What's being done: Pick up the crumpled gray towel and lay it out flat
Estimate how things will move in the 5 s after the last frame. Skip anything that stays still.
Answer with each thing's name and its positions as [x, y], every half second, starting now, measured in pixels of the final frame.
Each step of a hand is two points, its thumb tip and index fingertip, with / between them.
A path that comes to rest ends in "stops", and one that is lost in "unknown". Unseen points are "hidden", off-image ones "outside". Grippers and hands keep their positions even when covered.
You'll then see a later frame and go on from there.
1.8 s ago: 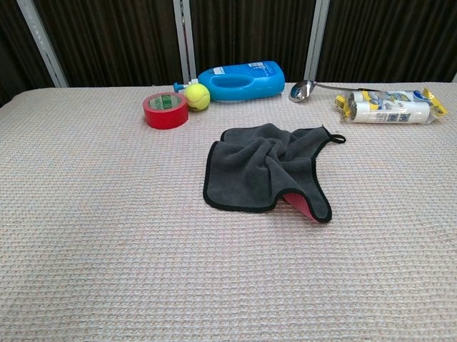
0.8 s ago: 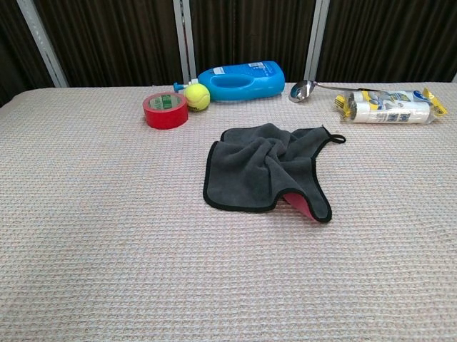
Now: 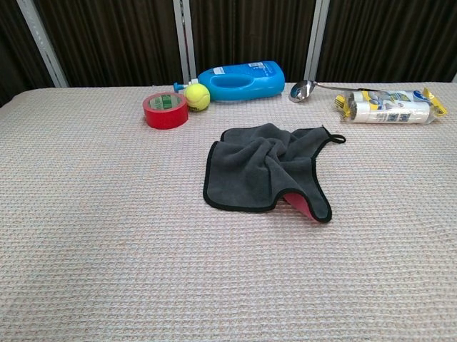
gray and pink towel: [266, 170] [266, 170] [266, 170] [266, 170] [266, 170] [266, 169] [267, 169] [267, 169] [267, 168] [267, 166] [266, 159]
right robot hand: outside [446, 203]/[428, 142] [374, 231]/[366, 168] [331, 230]/[337, 165] [310, 224]/[325, 165] [313, 219]/[325, 170] [326, 210]/[334, 178] [335, 210]/[341, 195] [336, 203]/[339, 194] [334, 184]/[335, 178] [327, 135]/[326, 129]

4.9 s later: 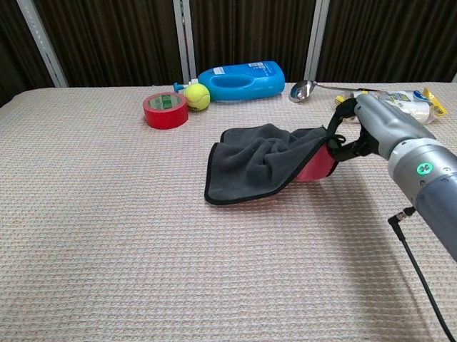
gray and pink towel: [266, 161] [269, 151] [269, 135] [257, 122] [259, 122] [259, 123] [261, 128] [261, 130] [261, 127] stops
left robot hand: outside outside outside outside [62, 129]/[64, 105] [140, 152]/[136, 139] [183, 159]/[178, 148] [202, 168]/[197, 156] [211, 175]/[204, 168] [214, 170]/[205, 165] [203, 159]/[195, 158]
right robot hand: [330, 143]/[329, 136] [315, 105]/[313, 100] [285, 71]/[282, 65] [271, 46]/[270, 41] [281, 45]/[278, 39] [275, 46]/[273, 41] [272, 53]/[271, 47] [268, 55]/[267, 49] [265, 52]/[264, 46] [269, 51]/[268, 45] [277, 52]/[275, 45]

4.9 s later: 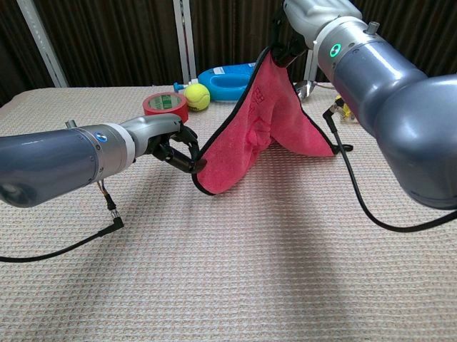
gray and pink towel: [262, 126] [260, 124] [259, 104] [263, 83] [272, 70] [277, 61] [277, 52] [283, 64] [289, 92] [291, 112] [291, 132]
left robot hand: [206, 162]/[197, 162] [193, 147]/[186, 145] [187, 83]/[180, 81] [195, 36]/[188, 33] [207, 10]/[200, 6] [225, 1]/[218, 0] [245, 0]/[240, 0] [255, 2]/[250, 0] [245, 48]/[237, 45] [224, 89]/[214, 86] [214, 119]/[204, 118]
right robot hand: [275, 51]/[273, 45] [283, 53]/[282, 47] [301, 37]/[300, 30] [323, 19]/[322, 12] [336, 3]/[335, 2] [338, 0]/[337, 0] [334, 0]/[332, 0] [338, 0]/[337, 0] [355, 27]/[353, 20] [381, 75]/[379, 67] [391, 105]/[388, 98]

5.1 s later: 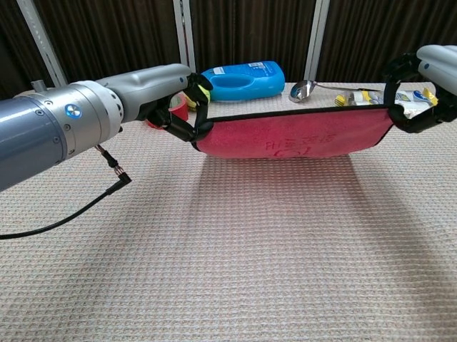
gray and pink towel: [291, 135] [291, 153] [291, 167] [296, 176] [298, 185] [298, 185] [298, 187] [296, 190] [294, 194] [292, 196] [292, 197]
left robot hand: [212, 125]/[202, 123] [205, 150]/[194, 150] [207, 172]/[198, 175] [208, 190]/[204, 181] [205, 199]/[217, 176] [225, 216]/[256, 204] [233, 250]/[262, 245] [220, 263]/[252, 259] [203, 270]/[237, 266] [196, 275]/[232, 271] [191, 276]/[236, 249]
right robot hand: [392, 110]/[389, 104] [388, 144]/[384, 138] [395, 165]/[391, 160] [418, 177]/[406, 157] [442, 179]/[417, 129] [456, 146]/[448, 90] outside outside outside outside outside

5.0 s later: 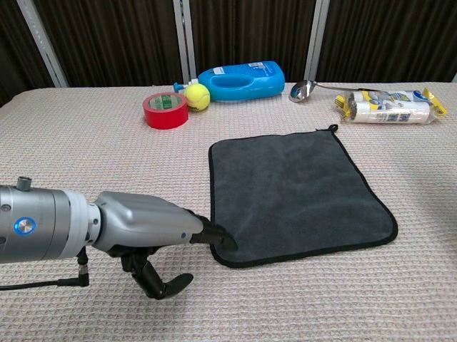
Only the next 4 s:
left robot hand: [191, 276]/[236, 249] [200, 211]/[236, 173] [195, 180]/[221, 151] [198, 183]/[221, 157] [190, 187]/[214, 163] [183, 184]/[207, 160] [152, 172]/[172, 134] [69, 146]/[79, 76] outside

